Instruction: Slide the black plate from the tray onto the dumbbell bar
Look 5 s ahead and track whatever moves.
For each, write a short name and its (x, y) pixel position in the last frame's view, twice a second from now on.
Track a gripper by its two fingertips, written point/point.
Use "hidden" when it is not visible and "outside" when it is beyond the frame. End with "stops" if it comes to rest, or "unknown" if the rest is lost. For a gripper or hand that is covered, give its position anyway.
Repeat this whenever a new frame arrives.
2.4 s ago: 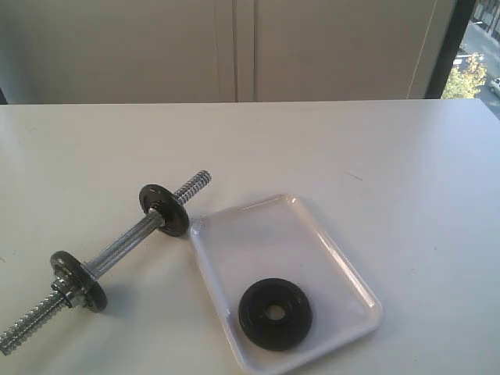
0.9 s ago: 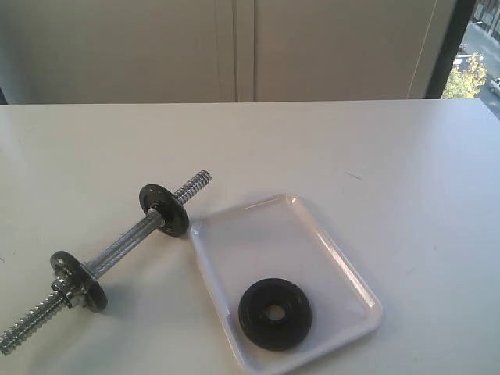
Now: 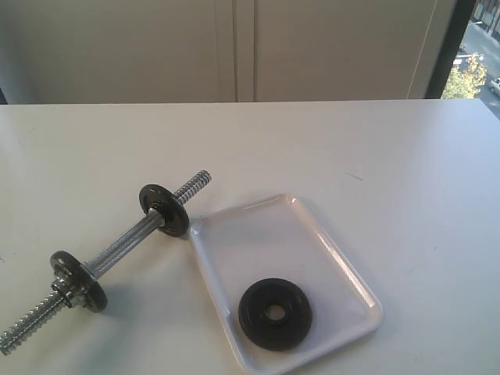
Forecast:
robot's left gripper: outside outside (67, 156)/(69, 158) (128, 199)/(131, 200) (138, 209)/(147, 214) (128, 210)/(159, 228) (130, 227)/(160, 245) (133, 229)/(162, 246) (134, 229)/(162, 245) (136, 231)/(159, 244) (137, 238)/(156, 249)

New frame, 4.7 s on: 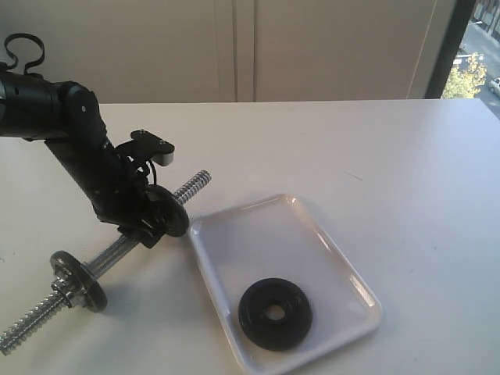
chrome dumbbell bar with plates: (114, 253) (114, 253) (113, 253) (111, 251) (108, 252) (105, 256) (103, 260) stops
robot's left gripper: (138, 231)/(158, 243) (140, 240)/(157, 249) (141, 239)/(158, 248) (137, 238)/(154, 247) (133, 231)/(150, 241) (130, 238)/(148, 247) (127, 240)/(144, 249) (122, 241)/(140, 251) (127, 241)/(145, 250) stops
robot's right gripper: outside outside outside outside outside outside outside outside (435, 248)/(436, 248) (273, 281)/(290, 247) (264, 335)/(280, 255)

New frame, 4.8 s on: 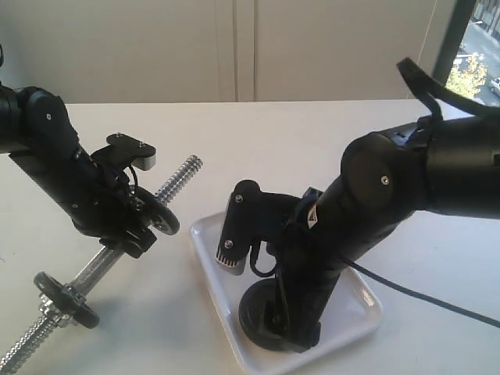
chrome dumbbell bar with plates: (102, 262) (102, 262) (102, 262) (102, 262) (102, 262) (102, 262) (102, 262) (102, 262) (112, 265) (123, 266) (129, 266)
black weight plate: (275, 314) (275, 314) (275, 314) (274, 314) (274, 313) (280, 312) (267, 276) (263, 208) (275, 177) (262, 168) (248, 167)
robot's left gripper: (127, 241)/(145, 250) (127, 242)/(145, 250) (127, 242)/(145, 250) (127, 242)/(145, 250) (127, 242)/(145, 250) (127, 242)/(145, 250) (127, 242)/(145, 250) (127, 241)/(145, 250) (138, 244)/(154, 254) (158, 247)/(172, 258) (159, 248)/(173, 260)
robot's right gripper: (266, 336)/(281, 256) (267, 343)/(284, 266) (269, 356)/(285, 281) (263, 355)/(282, 283) (266, 359)/(286, 288) (268, 353)/(284, 282) (245, 311)/(278, 247) (243, 231)/(271, 187) (256, 175)/(278, 169) (252, 157)/(275, 160) (228, 162)/(253, 168)

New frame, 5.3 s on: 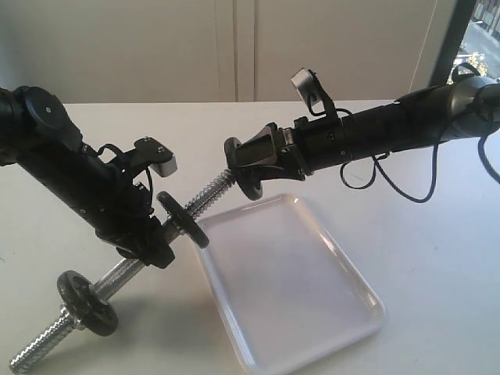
black weight plate: (243, 169) (241, 162) (240, 157) (244, 148) (253, 130) (239, 155) (256, 152) (260, 154) (247, 163) (243, 162) (241, 161)
robot's right gripper: (226, 163)/(250, 174) (224, 152)/(247, 164) (223, 148)/(246, 160) (234, 122)/(255, 138) (238, 121)/(260, 138) (224, 145)/(246, 161) (230, 136)/(251, 156) (249, 146)/(273, 170) (229, 150)/(255, 174) (221, 149)/(248, 174) (220, 148)/(247, 173)

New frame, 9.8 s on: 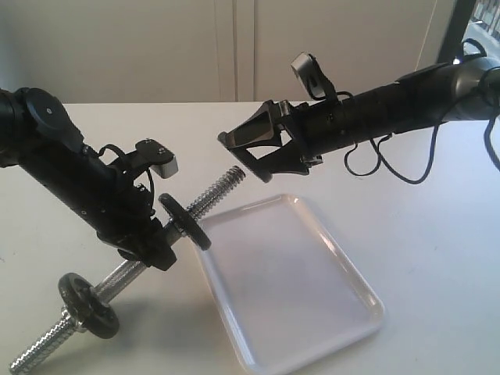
black weight plate: (245, 157) (242, 163) (244, 165) (244, 166) (244, 165) (242, 165) (239, 166) (237, 165) (236, 163) (228, 162) (212, 184)
robot's left gripper: (162, 251)/(174, 263) (162, 251)/(175, 263) (162, 251)/(174, 263) (161, 251)/(174, 263) (161, 251)/(174, 263) (161, 251)/(174, 263) (162, 252)/(175, 263) (161, 252)/(173, 264) (160, 248)/(174, 258) (160, 247)/(175, 256) (163, 243)/(178, 251)
robot's right gripper: (226, 144)/(254, 167) (225, 148)/(250, 174) (225, 150)/(252, 177) (225, 150)/(252, 178) (225, 148)/(251, 176) (228, 147)/(254, 175) (229, 151)/(255, 178) (217, 155)/(245, 181) (216, 149)/(243, 175) (208, 148)/(235, 175) (190, 169)/(218, 195)

